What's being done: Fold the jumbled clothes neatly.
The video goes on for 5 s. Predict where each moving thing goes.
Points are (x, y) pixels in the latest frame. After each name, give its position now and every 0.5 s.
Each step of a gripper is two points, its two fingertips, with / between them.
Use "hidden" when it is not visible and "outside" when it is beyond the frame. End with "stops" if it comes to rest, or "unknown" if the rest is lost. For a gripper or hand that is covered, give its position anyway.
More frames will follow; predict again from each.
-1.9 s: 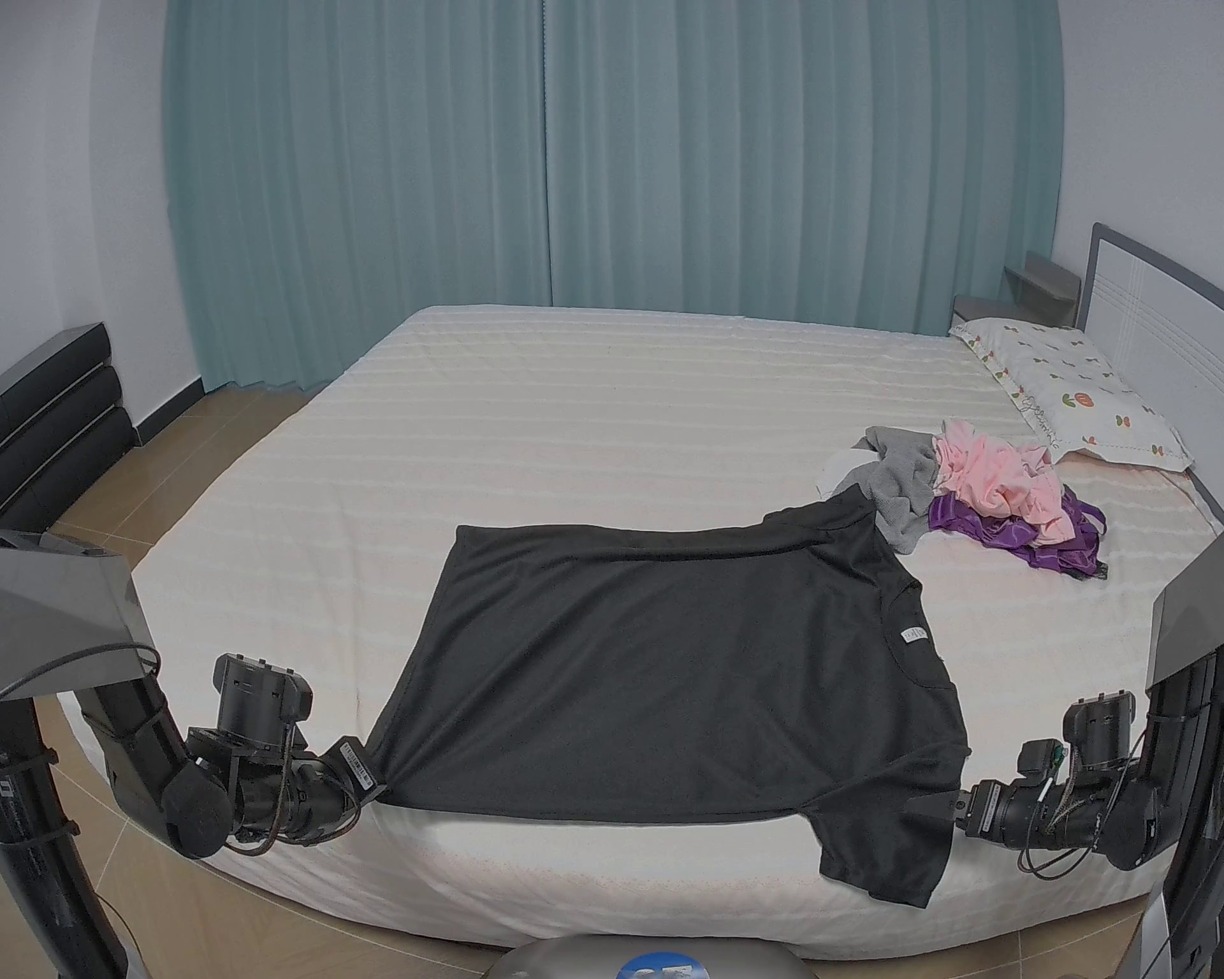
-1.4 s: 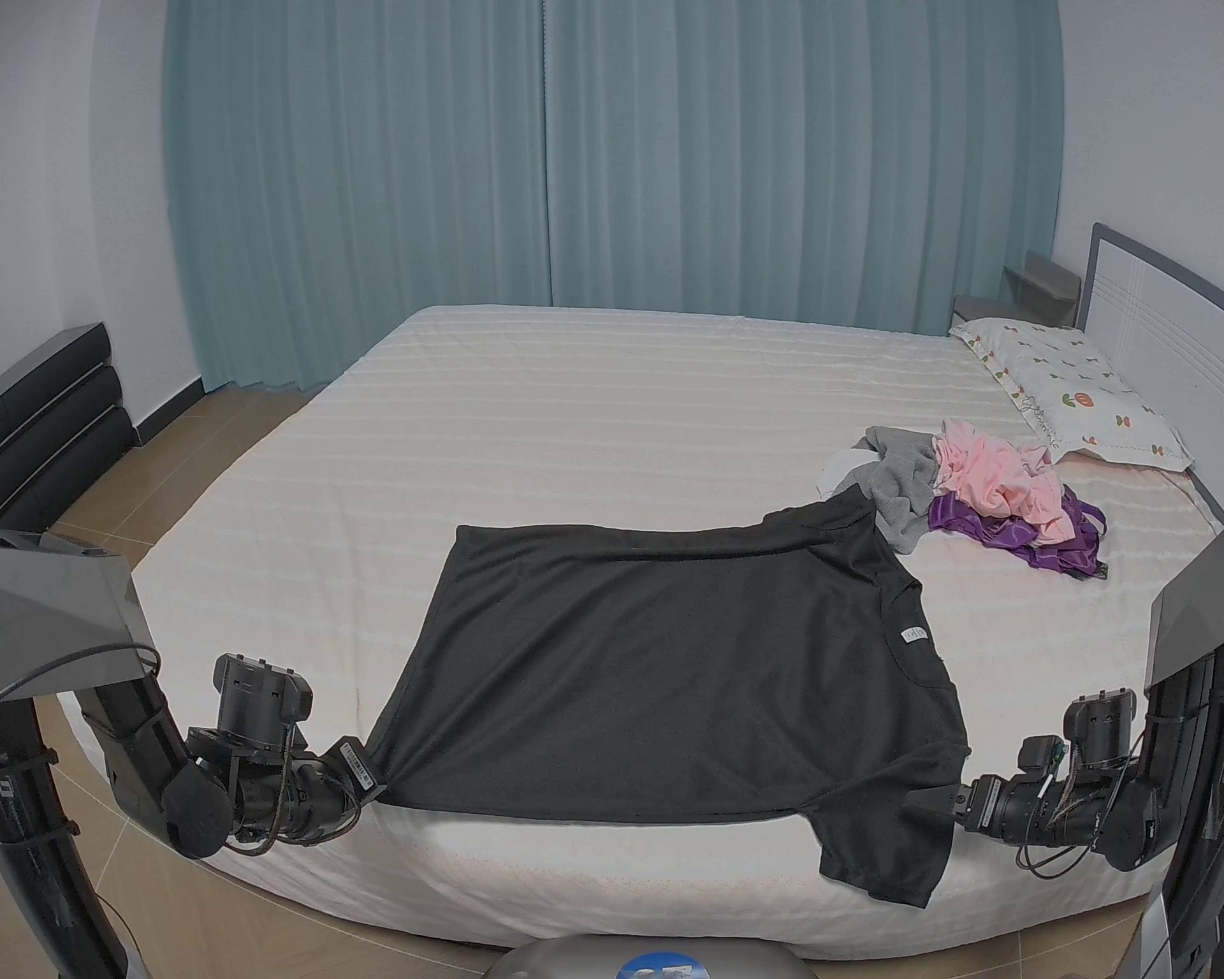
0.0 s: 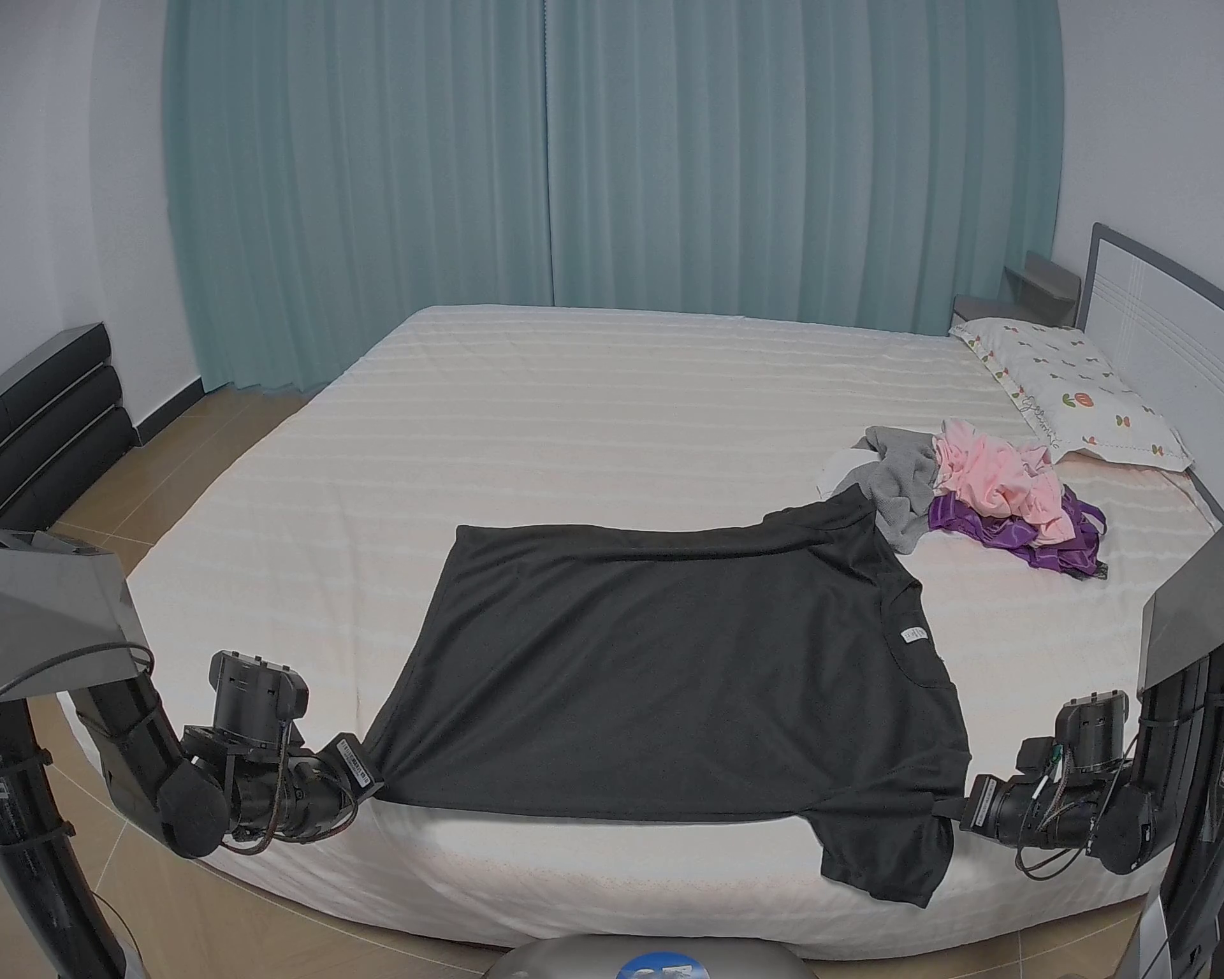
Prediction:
black T-shirt: (696, 683) (694, 688) (693, 706) (691, 727) (686, 743) (682, 750) (679, 737) (675, 700) stops
robot's left gripper: (377, 784)/(381, 781) (367, 791)/(371, 788) (355, 812)/(359, 810) (341, 842)/(346, 841) (324, 855)/(329, 854) (313, 876)/(318, 875) (317, 828)/(322, 827) (329, 758)/(334, 756) (336, 750)/(341, 748) (355, 737)/(360, 734) (376, 729)/(381, 727)
robot's right gripper: (937, 808)/(940, 809) (959, 822)/(962, 823) (990, 825)/(993, 826) (1005, 845)/(1007, 845) (1010, 856)/(1013, 856) (1015, 862)/(1018, 861) (1011, 837)/(1013, 837) (995, 765)/(997, 765) (984, 738)/(987, 739) (968, 725)/(970, 726) (946, 714)/(949, 716)

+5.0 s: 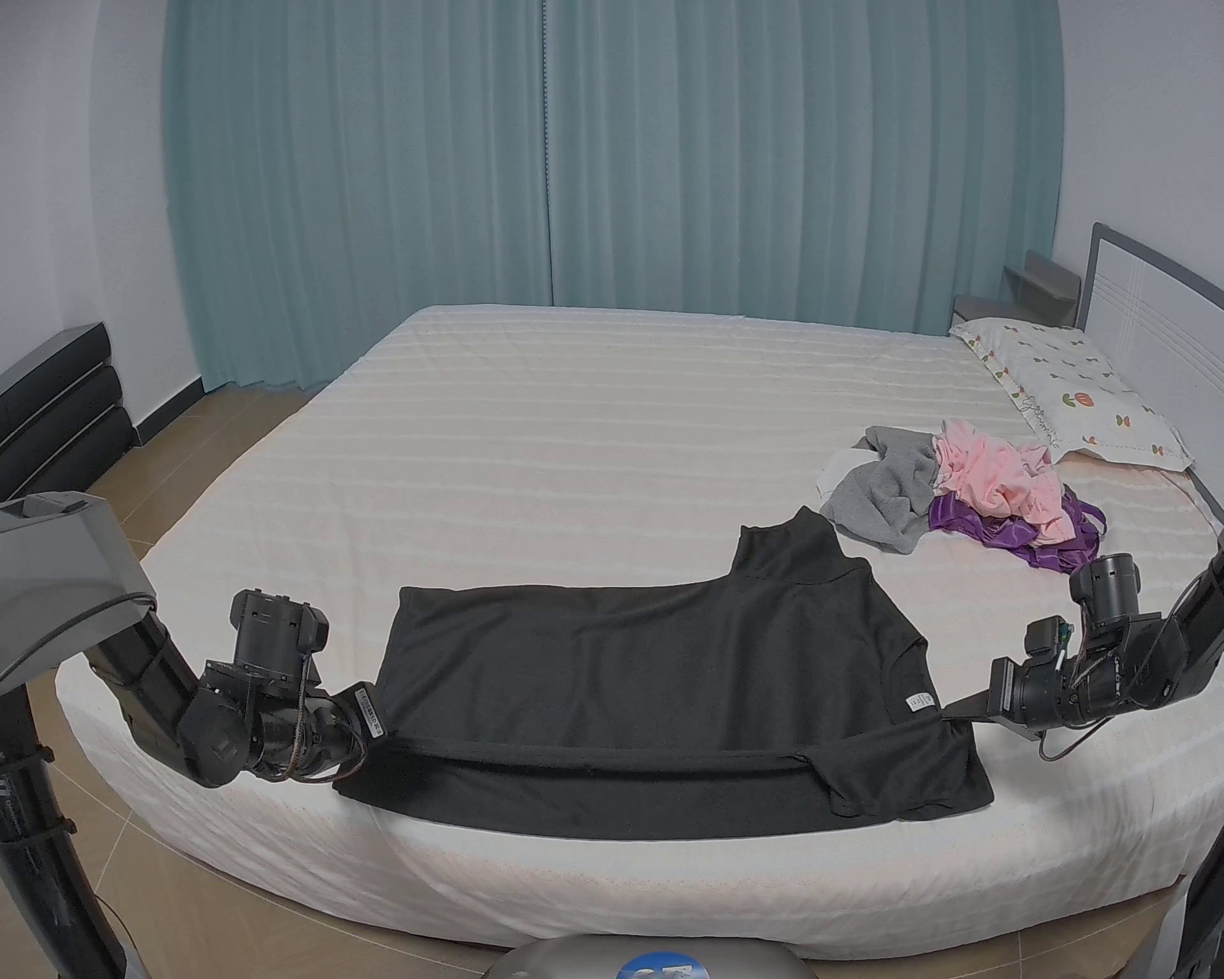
robot's left gripper: (376, 729)/(381, 727) (390, 721)/(395, 718) (350, 738)/(419, 695) (338, 748)/(397, 686) (342, 750)/(399, 685) (335, 743)/(392, 679) (348, 700)/(409, 650) (352, 702)/(414, 658) (371, 693)/(380, 687) (348, 696)/(352, 694) (339, 693)/(343, 690)
robot's right gripper: (946, 714)/(949, 716) (923, 710)/(934, 717) (914, 683)/(959, 715) (927, 670)/(959, 715) (919, 696)/(949, 746) (917, 703)/(950, 752) (913, 698)/(949, 745) (909, 709)/(946, 755) (907, 712)/(944, 757) (904, 703)/(941, 747) (890, 691)/(935, 719)

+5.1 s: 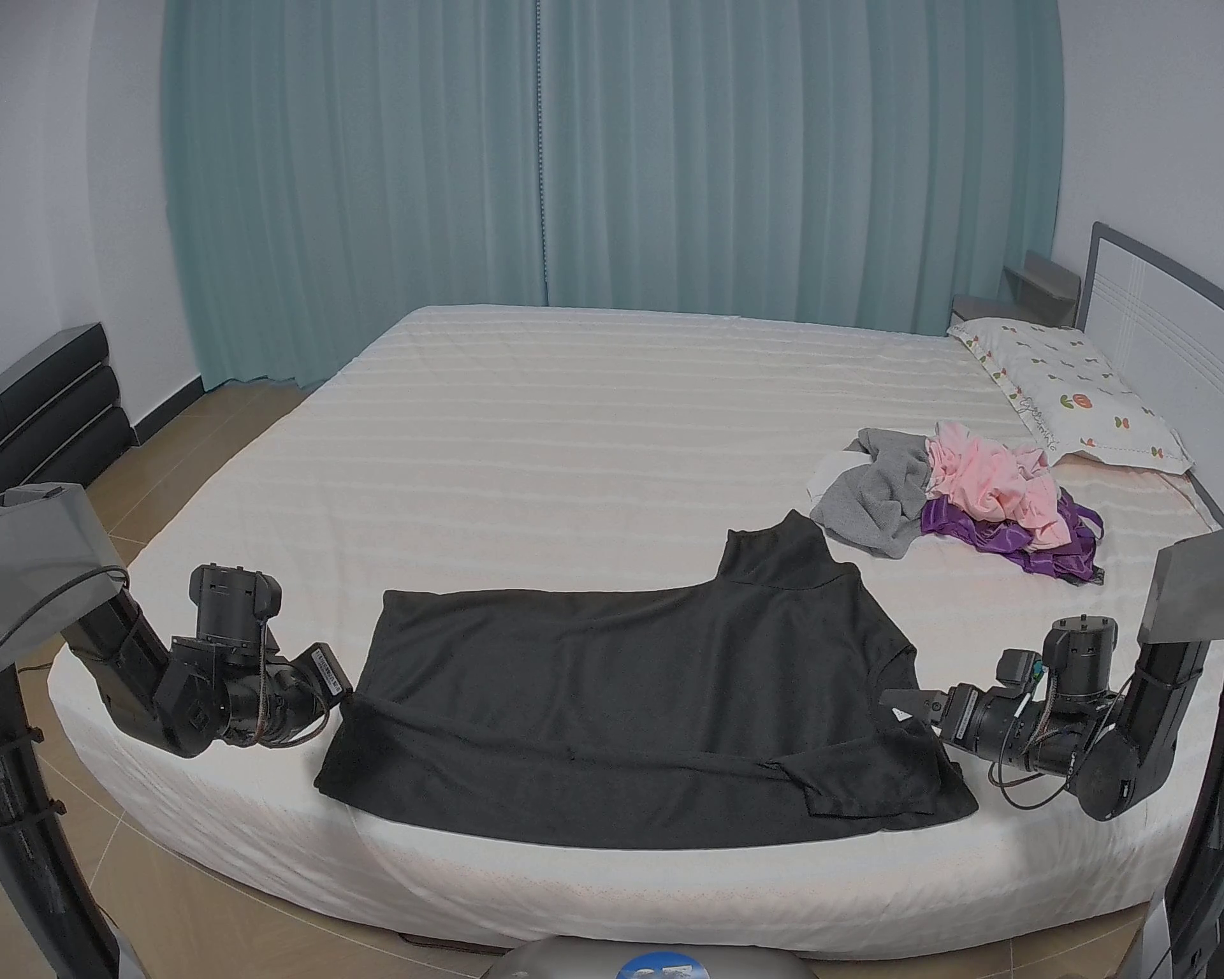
robot's left gripper: (339, 692)/(342, 690) (338, 691)/(341, 688) (338, 691)/(341, 689) (337, 690)/(341, 687) (335, 691)/(339, 689) (321, 690)/(325, 688) (304, 690)/(307, 688) (307, 683)/(310, 680) (333, 688)/(336, 686) (344, 698)/(354, 690) (303, 713)/(363, 665)
robot's right gripper: (885, 697)/(933, 720) (878, 725)/(931, 734) (883, 715)/(935, 726) (883, 727)/(934, 738) (919, 729)/(922, 729) (937, 716)/(940, 717) (954, 707)/(957, 707) (946, 693)/(948, 694) (919, 690)/(921, 691) (902, 694)/(911, 698) (893, 668)/(931, 699)

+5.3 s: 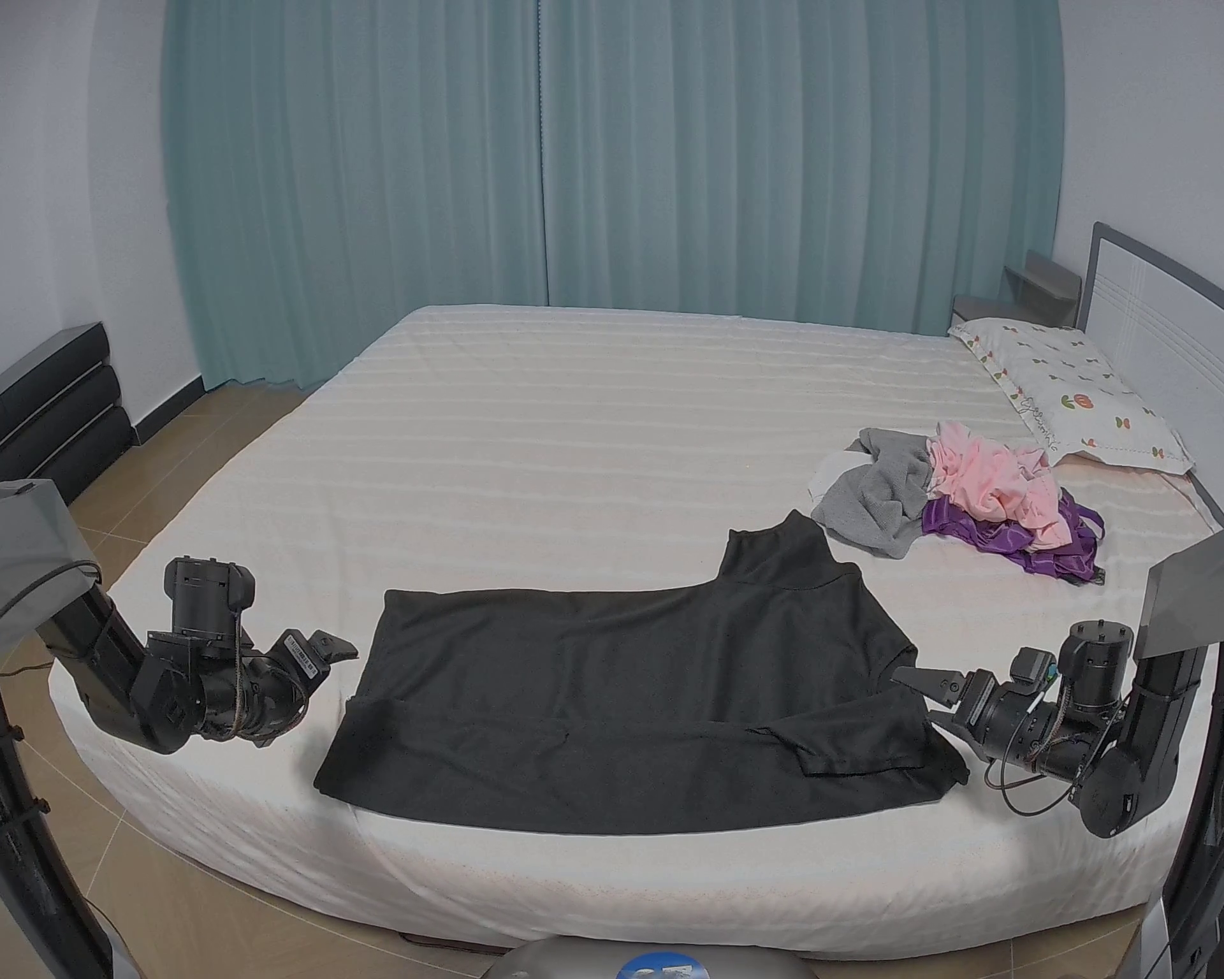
black T-shirt: (656, 700) (681, 702) (671, 708) (662, 713) (656, 720) (656, 727) stops
robot's left gripper: (297, 711)/(350, 651) (297, 711)/(349, 650) (307, 715)/(362, 655) (306, 712)/(361, 652) (311, 660)/(365, 598) (334, 627)/(387, 568) (343, 637)/(399, 584) (356, 627)/(413, 583) (382, 626)/(410, 604) (378, 605)/(381, 602) (383, 598)/(386, 595)
robot's right gripper: (898, 675)/(932, 715) (900, 677)/(933, 718) (898, 678)/(932, 719) (898, 678)/(932, 719) (897, 682)/(931, 722) (894, 686)/(928, 726) (891, 688)/(926, 728) (887, 691)/(922, 730) (886, 693)/(922, 732) (884, 684)/(919, 723) (857, 635)/(899, 675)

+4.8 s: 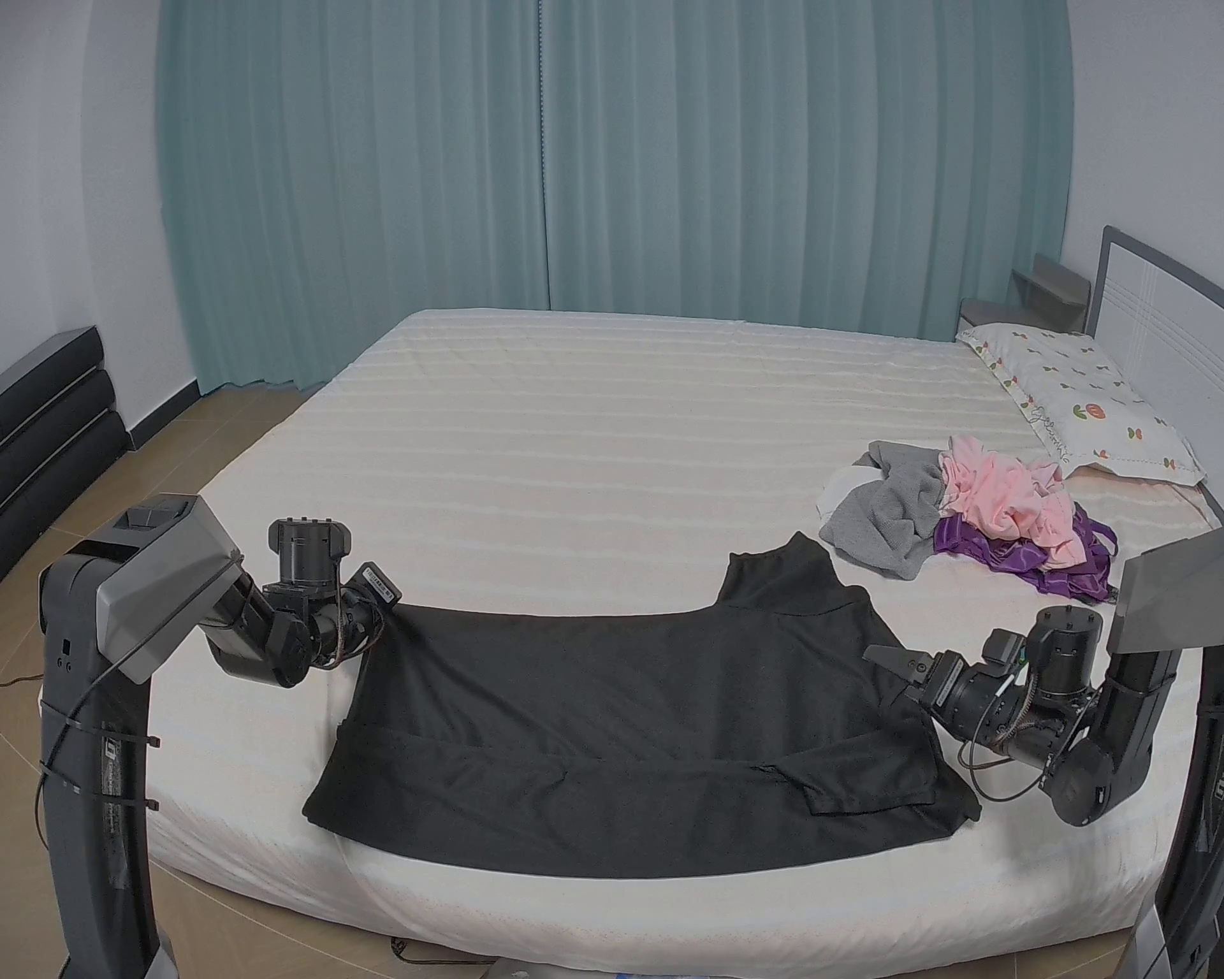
robot's left gripper: (381, 601)/(384, 598) (383, 599)/(386, 595) (380, 596)/(382, 593) (378, 598)/(381, 595) (379, 599)/(381, 596) (379, 599)/(382, 596) (380, 600)/(383, 597) (370, 621)/(413, 568) (370, 622)/(406, 582) (373, 603)/(376, 600) (370, 594)/(373, 591)
robot's right gripper: (870, 653)/(910, 692) (837, 588)/(881, 632) (814, 550)/(867, 586) (810, 551)/(864, 585) (815, 552)/(868, 586) (821, 575)/(869, 601) (853, 590)/(856, 592) (853, 589)/(856, 591) (848, 588)/(851, 590) (857, 581)/(860, 583) (873, 568)/(876, 571)

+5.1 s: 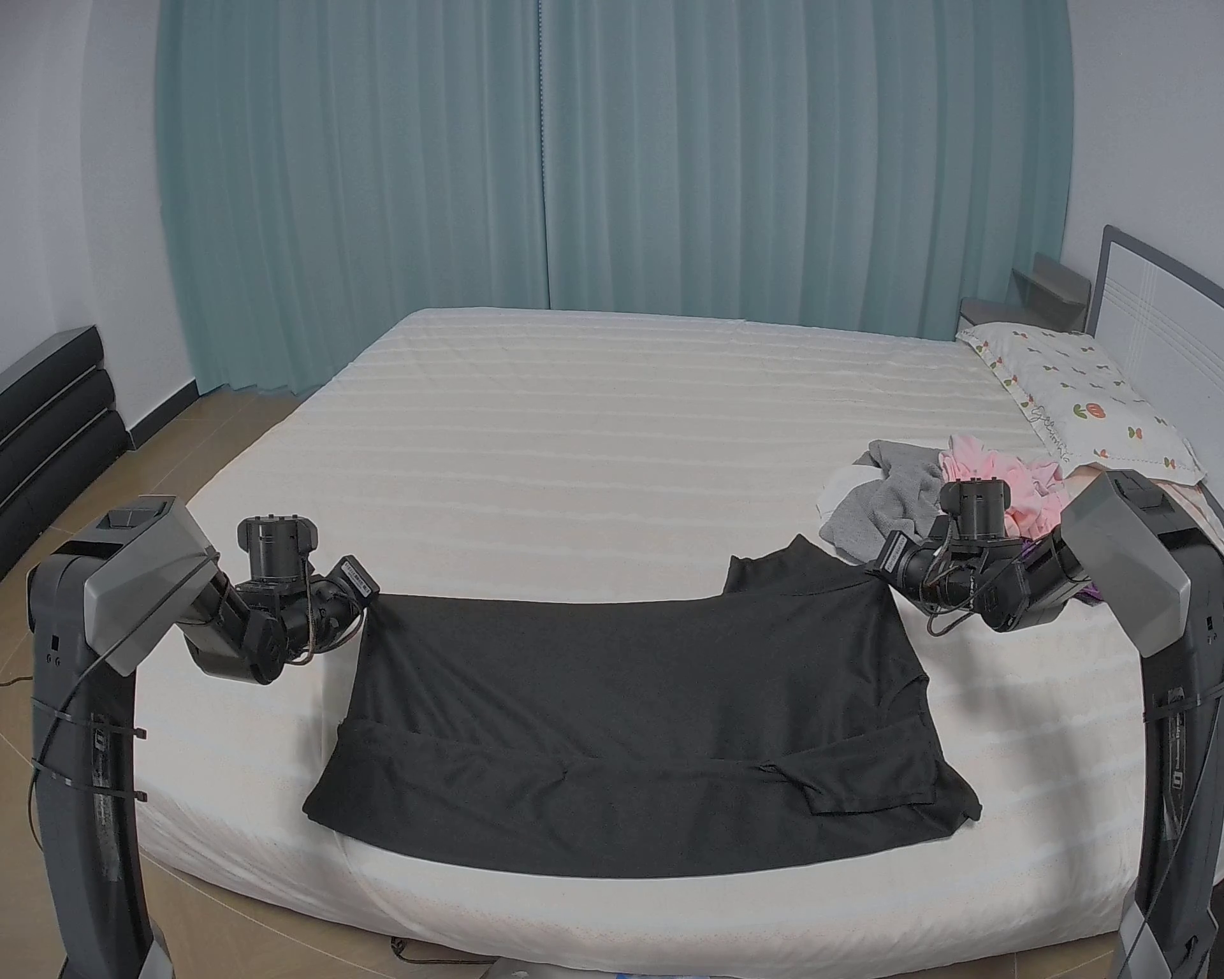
black T-shirt: (650, 725) (649, 723) (648, 735) (648, 750) (648, 765) stops
robot's left gripper: (367, 591)/(370, 588) (354, 590)/(357, 587) (349, 600)/(352, 597) (339, 627)/(342, 624) (334, 672)/(337, 670) (306, 698)/(363, 660) (320, 667)/(371, 618) (347, 671)/(374, 646) (347, 647)/(349, 644) (347, 652)/(355, 643) (313, 676)/(362, 623)
robot's right gripper: (873, 570)/(876, 572) (880, 575)/(883, 577) (900, 589)/(903, 592) (915, 630)/(918, 632) (926, 679)/(929, 680) (906, 666)/(950, 690) (889, 654)/(935, 689) (872, 664)/(912, 696) (900, 667)/(904, 671) (904, 649)/(926, 674) (914, 631)/(951, 683)

